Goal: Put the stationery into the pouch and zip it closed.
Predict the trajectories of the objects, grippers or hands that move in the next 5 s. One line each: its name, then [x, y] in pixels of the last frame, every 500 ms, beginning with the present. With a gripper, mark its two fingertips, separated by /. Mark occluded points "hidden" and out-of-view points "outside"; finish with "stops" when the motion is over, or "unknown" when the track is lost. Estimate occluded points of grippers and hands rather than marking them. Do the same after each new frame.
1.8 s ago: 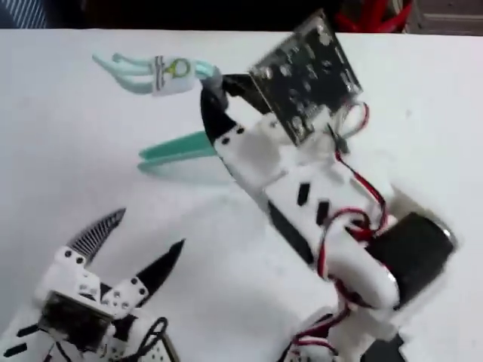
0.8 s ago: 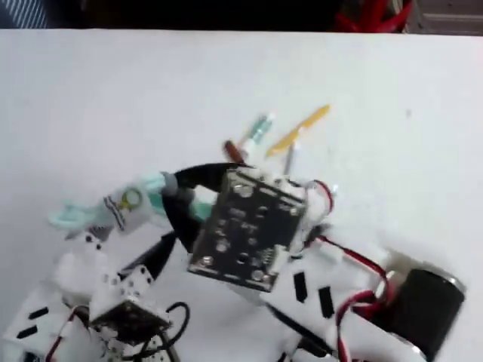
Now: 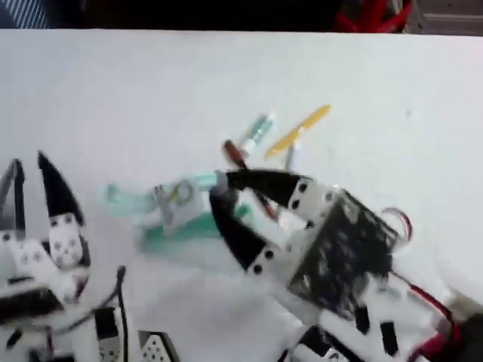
translucent teal zipper pouch: [200, 235] [208, 264] [193, 214] [179, 164] [168, 146] [173, 152] [175, 144] [170, 148] [165, 158] [160, 168] [159, 168]
left gripper: [17, 158]/[39, 151] [114, 156]/[133, 157] [131, 170]/[163, 177] [148, 185]/[194, 198] [154, 196]/[209, 214] [156, 201]/[211, 221] [160, 198]/[214, 217] [155, 193]/[201, 206] [146, 188]/[179, 194] [138, 184]/[157, 181] [139, 183]/[155, 179]
right gripper: [212, 186]/[224, 173] [195, 165]/[208, 154] [172, 121]/[185, 110] [149, 78]/[162, 66] [131, 49]/[143, 38] [119, 46]/[131, 35] [119, 45]/[131, 34] [134, 56]/[145, 46] [152, 74]/[164, 65] [171, 92]/[183, 85] [174, 100]/[193, 89]

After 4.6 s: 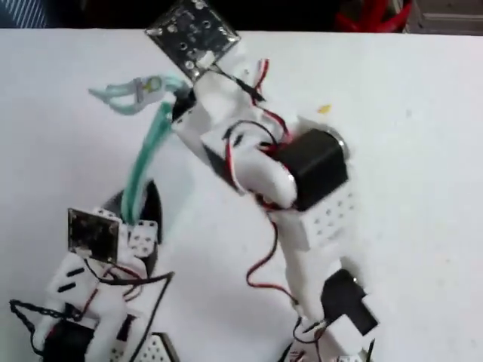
left gripper: [136, 183]/[152, 179] [140, 182]/[156, 178] [145, 182]/[160, 178] [148, 181]/[162, 178] [148, 181]/[163, 178] [149, 181]/[164, 179] [150, 182]/[164, 180] [150, 183]/[165, 180] [150, 185]/[163, 182] [150, 187]/[162, 185] [151, 191]/[162, 189]
right gripper: [175, 96]/[186, 89] [173, 101]/[195, 90] [172, 107]/[203, 90] [165, 109]/[202, 90] [152, 106]/[189, 88] [139, 102]/[176, 87] [144, 102]/[181, 87] [119, 139]/[156, 117] [168, 122]/[213, 103] [238, 89]/[292, 75] [275, 114]/[323, 101]

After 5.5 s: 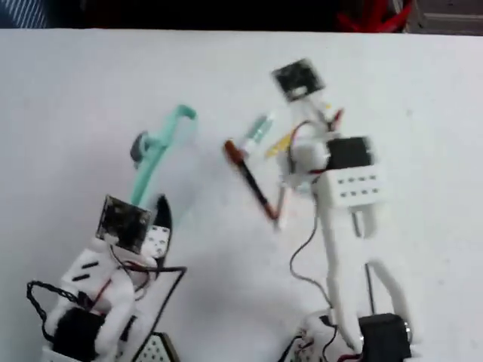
translucent teal zipper pouch: [166, 170] [165, 169] [165, 169] [165, 168] [173, 169] [195, 176] [199, 178] [199, 178] [200, 180] [200, 182] [201, 184]
black and brown pen: [251, 180] [251, 180] [251, 179] [249, 178] [258, 145] [256, 89] [228, 63] [226, 73] [224, 106] [220, 143] [217, 180]
left gripper: [152, 194]/[164, 194] [151, 193]/[162, 193] [151, 192]/[162, 192] [152, 190]/[163, 190] [163, 188]/[175, 186] [184, 195]/[196, 194] [189, 196]/[201, 197] stops
right gripper: [288, 178]/[323, 164] [251, 170]/[282, 155] [228, 165]/[254, 151] [230, 164]/[245, 155] [243, 123]/[255, 119] [245, 66]/[264, 61] [217, 38]/[239, 35] [217, 48]/[235, 45] [224, 65]/[251, 57] [231, 81]/[271, 68] [238, 98]/[291, 78]

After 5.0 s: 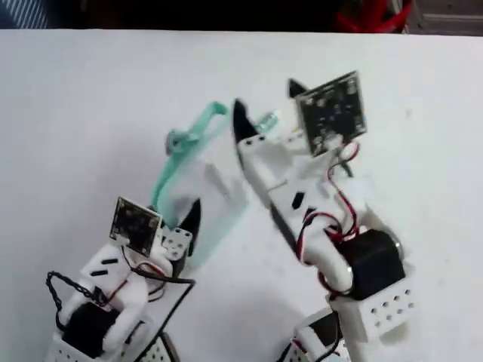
translucent teal zipper pouch: [201, 184] [189, 181] [180, 179] [180, 179] [180, 179] [183, 179] [199, 179] [199, 179] [199, 180] [200, 185] [201, 181]
black and brown pen: [217, 180] [210, 184] [205, 186] [206, 186] [206, 185] [208, 183] [212, 185] [212, 185] [212, 185] [207, 200] hidden
green and white glue stick: [259, 130] [259, 130] [259, 130] [260, 128] [260, 127] [272, 110] [272, 19] [224, 64] [209, 84] [212, 106] [212, 103]
left gripper: [186, 198]/[199, 198] [175, 194]/[186, 193] [165, 192]/[175, 190] [165, 192]/[175, 190] [165, 192]/[175, 190] [168, 192]/[179, 191] [181, 198]/[192, 197] [181, 198]/[192, 197] [182, 198]/[194, 197] [182, 197]/[212, 205] [183, 196]/[219, 208]
right gripper: [238, 98]/[291, 78] [244, 112]/[289, 107] [249, 123]/[286, 130] [250, 122]/[280, 130] [251, 121]/[273, 130] [262, 105]/[281, 113] [257, 32]/[283, 32] [208, 71]/[234, 61] [196, 89]/[218, 76] [202, 112]/[222, 98] [202, 108]/[222, 95]

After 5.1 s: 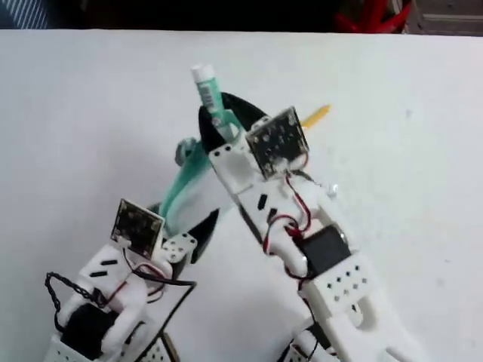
translucent teal zipper pouch: [201, 179] [198, 186] [198, 185] [191, 177] [194, 178] [197, 179] [199, 179] [199, 178] [197, 176] stops
green and white glue stick: [212, 102] [211, 111] [227, 144] [212, 134] [213, 133] [215, 132] [216, 130] hidden hidden hidden hidden
left gripper: [183, 196]/[220, 208] [186, 197]/[198, 198] [185, 197]/[196, 197] [180, 195]/[191, 195] [181, 196]/[200, 199] [182, 196]/[209, 203] [183, 196]/[216, 207] [182, 196]/[214, 206] [178, 194]/[211, 203] stops
right gripper: [202, 106]/[222, 93] [199, 115]/[220, 100] [213, 150]/[241, 136] [198, 140]/[225, 125] [200, 133]/[227, 122] [203, 127]/[229, 119] [209, 119]/[241, 110] [234, 106]/[287, 88] [267, 113]/[307, 112] [295, 119]/[321, 130] [299, 114]/[312, 120]

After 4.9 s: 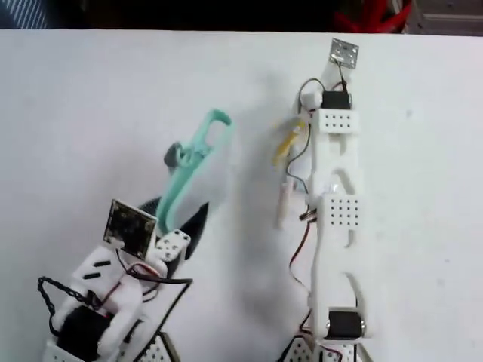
translucent teal zipper pouch: [196, 175] [196, 175] [196, 175] [191, 174] [165, 168] [139, 163] [125, 166] [125, 166] [118, 166] [152, 157] [209, 172]
green and white glue stick: hidden hidden hidden hidden hidden [161, 182] [148, 174] [148, 174] [140, 174] [183, 170] [217, 206]
yellow pen: [297, 131] [299, 112] [264, 203] [234, 278] [229, 286] [223, 294] [220, 296] [222, 296] [229, 293] [266, 225] [296, 189]
left gripper: [176, 193]/[209, 201] [176, 193]/[209, 201] [176, 193]/[209, 202] [172, 193]/[203, 200] [149, 188]/[171, 191] [125, 183]/[139, 181] [109, 182]/[121, 179] [109, 182]/[121, 179] [101, 182]/[112, 178] [135, 171]/[149, 167] [187, 191]/[200, 192]
right gripper: [299, 119]/[312, 125] [300, 96]/[312, 101] [273, 58]/[284, 59] [248, 45]/[260, 41] [231, 133]/[254, 122] [215, 221]/[247, 203] [198, 267]/[225, 247] [198, 280]/[218, 264] [204, 271]/[214, 263] [254, 204]/[268, 198] [292, 157]/[306, 155]

